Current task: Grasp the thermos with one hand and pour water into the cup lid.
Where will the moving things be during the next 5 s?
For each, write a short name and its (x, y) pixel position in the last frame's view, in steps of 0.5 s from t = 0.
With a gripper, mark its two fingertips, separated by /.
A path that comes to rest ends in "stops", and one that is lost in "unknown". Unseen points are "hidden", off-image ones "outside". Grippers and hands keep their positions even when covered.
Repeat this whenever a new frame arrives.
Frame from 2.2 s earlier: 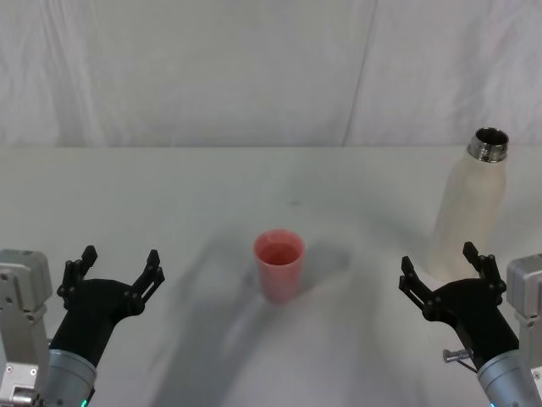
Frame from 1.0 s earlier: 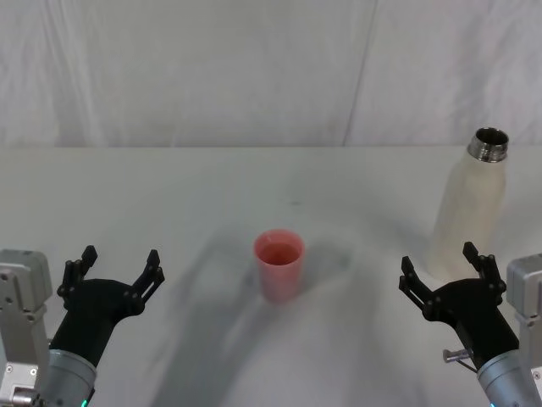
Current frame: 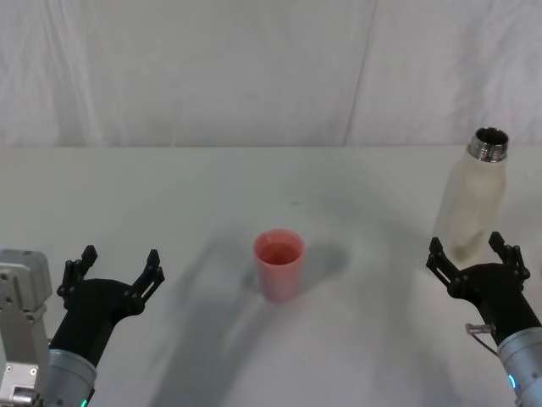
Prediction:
cream thermos bottle: (468, 209) (468, 209) (468, 209) (466, 208) (466, 207) (467, 207) (467, 207) (470, 201) (473, 169) (433, 156) (393, 172)
robot's right gripper: (434, 241)/(490, 237) (446, 227)/(501, 226) (447, 219)/(500, 217) (439, 213)/(492, 209) (436, 208)/(488, 203) (435, 204)/(487, 200) (437, 204)/(486, 200) (438, 203)/(489, 194) (440, 175)/(493, 160) (405, 167)/(452, 135) (365, 195)/(399, 154)

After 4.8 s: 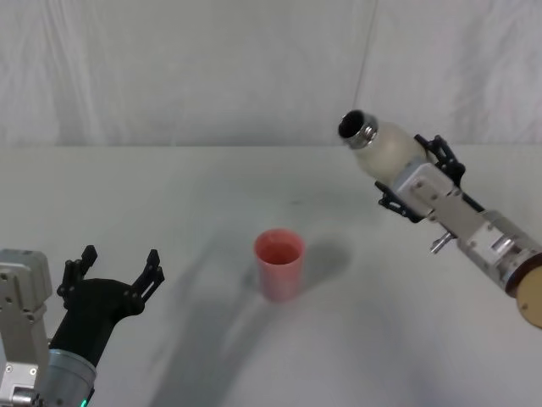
cream thermos bottle: (402, 159) (379, 191) (373, 206) (374, 213) (371, 206) (371, 204) (371, 201) (372, 199) (372, 197) (373, 193) (374, 187)
robot's right gripper: (379, 181)/(416, 141) (353, 212)/(383, 169) (354, 227)/(374, 183) (359, 232)/(375, 188) (354, 226)/(367, 181) (355, 225)/(365, 180) (356, 223)/(364, 178) (358, 220)/(365, 176) (359, 220)/(364, 176) (357, 216)/(361, 172) (357, 210)/(361, 166)

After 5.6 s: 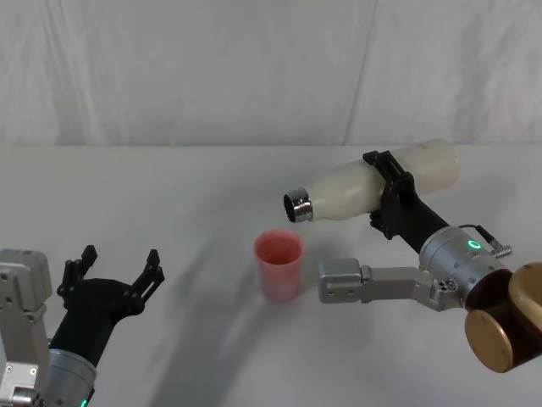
cream thermos bottle: (376, 181) (379, 176) (374, 178) (369, 180) (384, 179) (413, 176) (442, 174) (448, 195) (448, 200) (452, 193) (451, 194)
robot's right gripper: (362, 202)/(366, 158) (366, 198)/(371, 154) (367, 198)/(373, 153) (353, 204)/(367, 157) (353, 188)/(379, 140) (392, 152)/(441, 124) (413, 171)/(462, 155) (418, 199)/(465, 187) (417, 204)/(464, 191) (420, 195)/(467, 181) (431, 193)/(479, 181)

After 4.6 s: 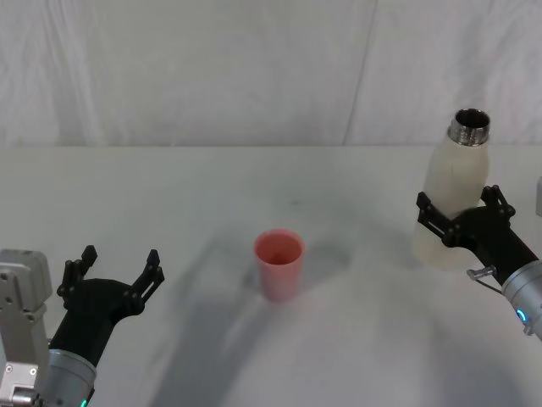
cream thermos bottle: (452, 192) (451, 194) (449, 197) (448, 199) (452, 203) (452, 206) (450, 206) stops
robot's right gripper: (421, 194)/(468, 181) (432, 193)/(480, 181) (426, 198)/(473, 186) (419, 202)/(465, 190) (424, 206)/(470, 194) (424, 208)/(471, 197) (421, 207)/(467, 196) stops

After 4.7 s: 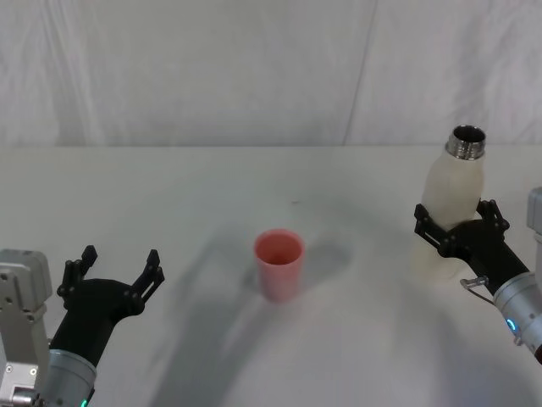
robot's right gripper: (418, 207)/(467, 195) (418, 206)/(467, 195) (419, 207)/(467, 195) (423, 210)/(472, 199) (431, 214)/(481, 203) (427, 216)/(477, 204) (427, 219)/(477, 208) (433, 223)/(484, 211) (438, 230)/(491, 218) (417, 255)/(467, 241) (398, 269)/(447, 253)

